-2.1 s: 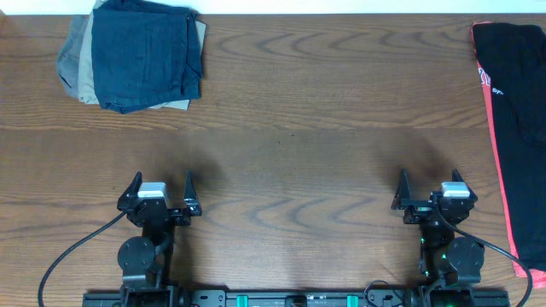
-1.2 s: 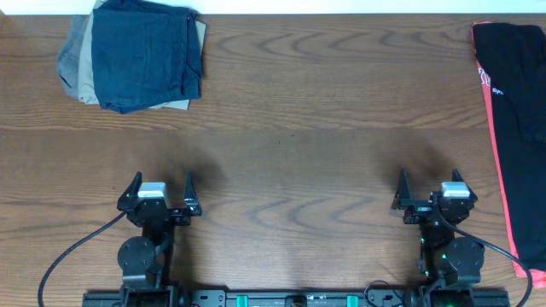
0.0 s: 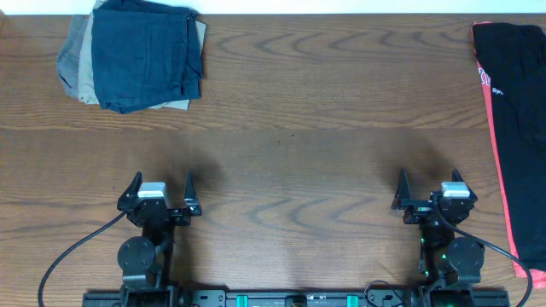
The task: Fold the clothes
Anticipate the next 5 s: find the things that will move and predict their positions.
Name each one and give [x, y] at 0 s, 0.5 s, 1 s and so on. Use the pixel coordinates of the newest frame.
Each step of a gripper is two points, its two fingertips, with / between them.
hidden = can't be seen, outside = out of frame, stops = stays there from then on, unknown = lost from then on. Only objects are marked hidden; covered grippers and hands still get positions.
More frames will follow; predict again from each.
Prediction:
robot's right gripper: [403, 170]/[451, 170] [403, 170]/[452, 170] [377, 177]/[408, 171] [382, 185]/[400, 165] [419, 124]/[460, 124] [501, 51]/outside outside outside outside outside outside

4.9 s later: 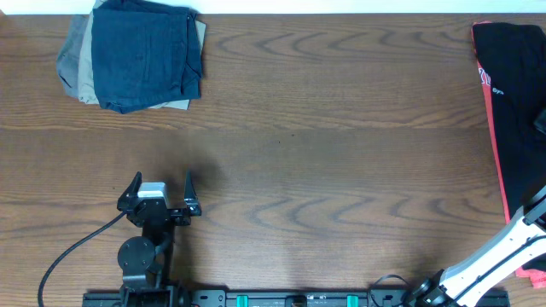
black shirt with white logo: [524, 141] [524, 141] [524, 132] [459, 131] [394, 130] [355, 130] [355, 130] [355, 130] [355, 130] [350, 129] [339, 126]
robot's right gripper: outside outside outside [413, 38]/[413, 38] [265, 89]/[265, 89] [252, 139]/[255, 138] [363, 108]/[407, 111] [455, 147]/[492, 175] [452, 170]/[484, 200] [455, 167]/[467, 179] [424, 148]/[424, 148]

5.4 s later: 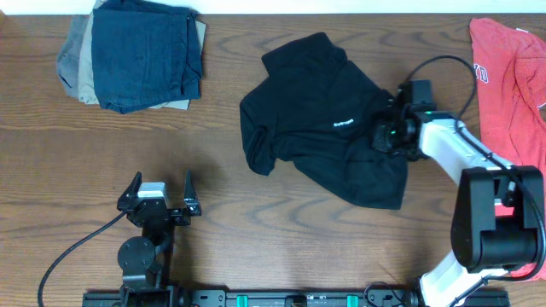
robot's right gripper: [376, 145]/[376, 145] [405, 127]/[440, 144] [472, 174]/[479, 182] [488, 212]/[488, 212] [488, 223]/[488, 223] [512, 238]/[512, 238] [505, 225]/[505, 225] [484, 209]/[484, 209] [504, 212]/[504, 212] [532, 234]/[532, 234] [525, 168]/[534, 187]

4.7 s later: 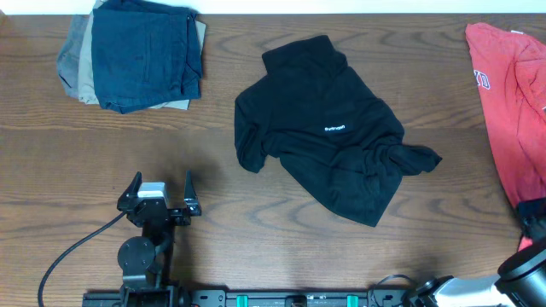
robot's left gripper: [139, 173]/[185, 170] [139, 173]/[185, 170] [139, 173]/[185, 170] [139, 173]/[185, 170] [139, 173]/[185, 170] [156, 168]/[201, 173] [200, 173]/[236, 193] [196, 143]/[232, 156] [209, 140]/[243, 143] [224, 133]/[261, 140] [218, 119]/[256, 124]
robot's right gripper: [534, 230]/[534, 231] [469, 128]/[490, 155] [352, 137]/[389, 143] [328, 151]/[365, 152] stops

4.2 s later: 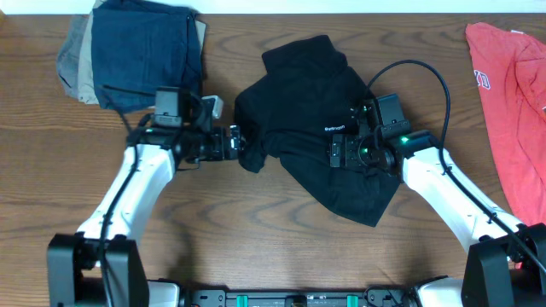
black shirt with white logo: [324, 128] [324, 128] [324, 128] [324, 128] [324, 128] [324, 128] [323, 128] [311, 135] [289, 145] [280, 150] [280, 151]
robot's left gripper: [215, 143]/[249, 143] [217, 122]/[257, 127] [222, 126]/[258, 132] [233, 133]/[251, 136] [232, 131]/[254, 134] [234, 124]/[257, 125] [244, 127]/[245, 127] [193, 137]/[194, 137] [161, 171]/[162, 171] [155, 196]/[155, 195] [160, 197]/[160, 196]
robot's right gripper: [328, 151]/[365, 152] [328, 151]/[365, 152] [328, 151]/[365, 152] [328, 151]/[365, 152] [328, 151]/[365, 152] [328, 151]/[365, 152] [328, 151]/[365, 152] [328, 151]/[365, 152] [327, 174]/[364, 178] [359, 177]/[398, 191] [352, 178]/[380, 187]

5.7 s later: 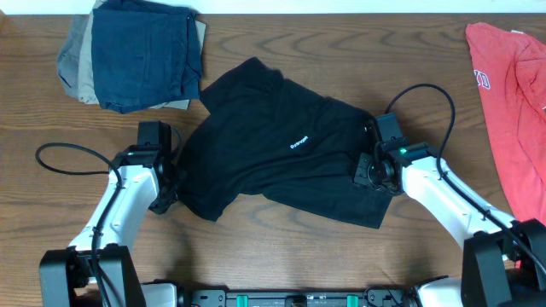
black shirt with white logo: [280, 151] [280, 151] [280, 151] [280, 151] [280, 151] [280, 151] [277, 150] [276, 153] [311, 191] [309, 180] [254, 96]
robot's left gripper: [164, 193]/[165, 192] [164, 193]/[165, 192] [165, 193]/[165, 192] [165, 193]/[165, 192] [165, 193]/[165, 192] [165, 193]/[165, 192] [167, 189]/[168, 188] [116, 149]/[117, 149] [49, 182]/[50, 181] [98, 63]/[99, 63] outside
robot's right gripper: [357, 175]/[379, 182] [368, 186]/[373, 188] [356, 189]/[384, 197] [362, 194]/[376, 198] [364, 199]/[373, 201] [364, 203]/[370, 204] [375, 192]/[375, 192] [433, 142]/[433, 142] [496, 140]/[496, 140] [493, 63]/[493, 63] outside

